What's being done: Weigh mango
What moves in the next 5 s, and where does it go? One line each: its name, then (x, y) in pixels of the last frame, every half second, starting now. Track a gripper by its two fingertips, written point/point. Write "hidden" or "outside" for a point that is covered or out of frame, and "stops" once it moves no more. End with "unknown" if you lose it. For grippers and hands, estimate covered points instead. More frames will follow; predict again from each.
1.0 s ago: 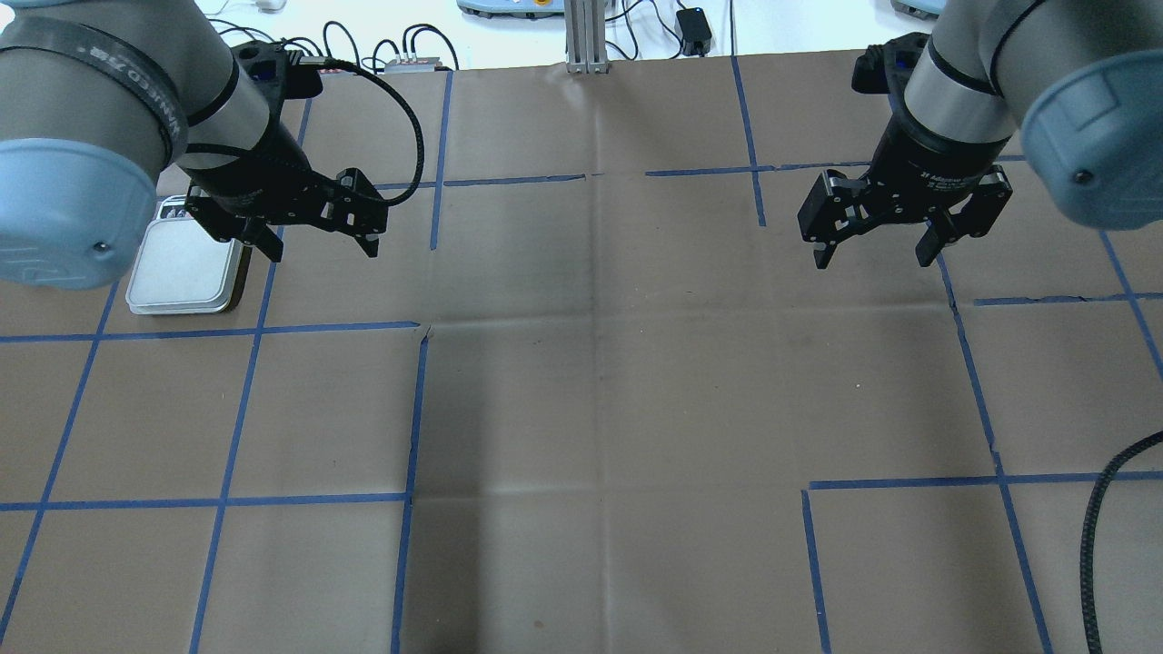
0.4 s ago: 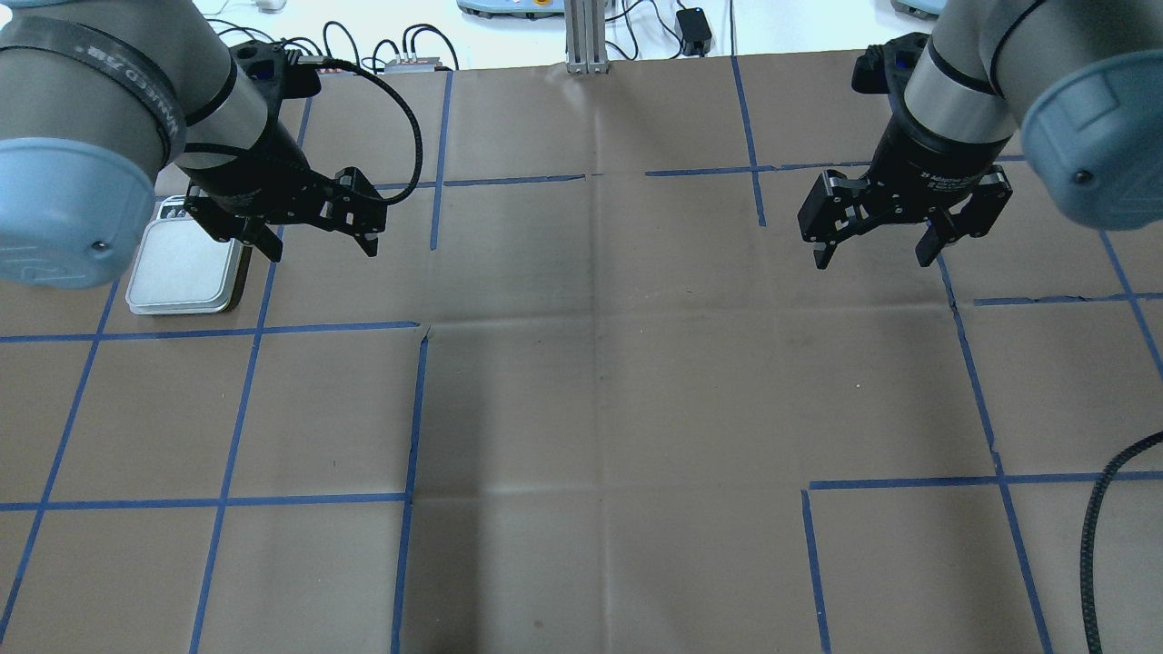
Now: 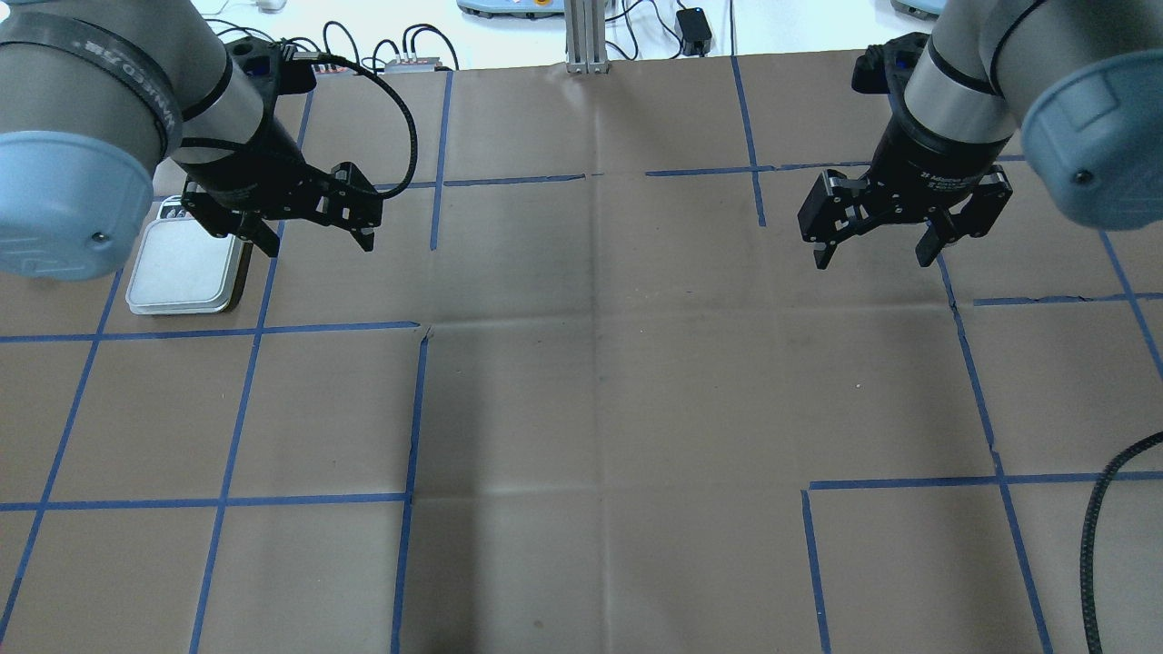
dark red mango: hidden hidden (45, 229) (45, 229) (45, 229) (45, 229) (45, 229) (29, 224) (40, 226) (94, 227) (160, 227)
robot's left gripper: (281, 250)/(366, 244) (189, 209)/(269, 197) (29, 195)/(100, 190) outside/(13, 182) outside/(13, 193) (7, 231)/(59, 229) (25, 244)/(71, 241) (18, 239)/(54, 236) (34, 248)/(74, 242) (140, 234)/(180, 230) (157, 242)/(197, 237)

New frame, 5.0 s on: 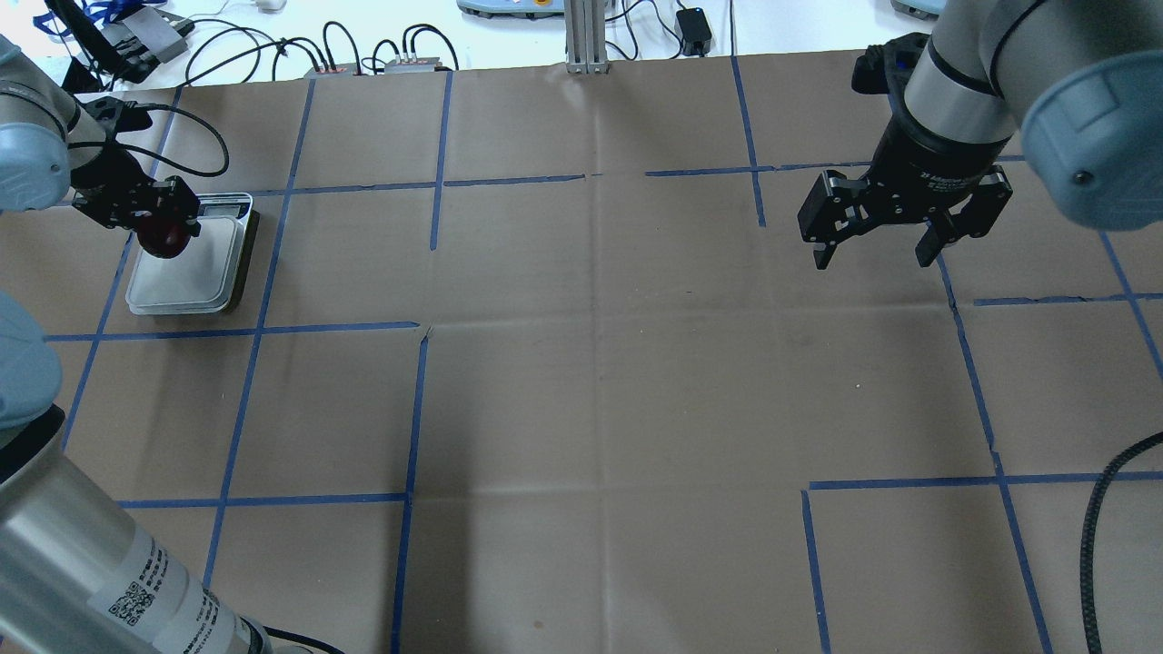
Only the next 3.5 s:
robot's left gripper: (158, 244)/(198, 238) (145, 243)/(200, 235) (96, 208)/(162, 199) (131, 183)/(207, 165) (236, 210)/(317, 187) (291, 244)/(379, 227) (292, 254)/(381, 246) (286, 252)/(373, 245)

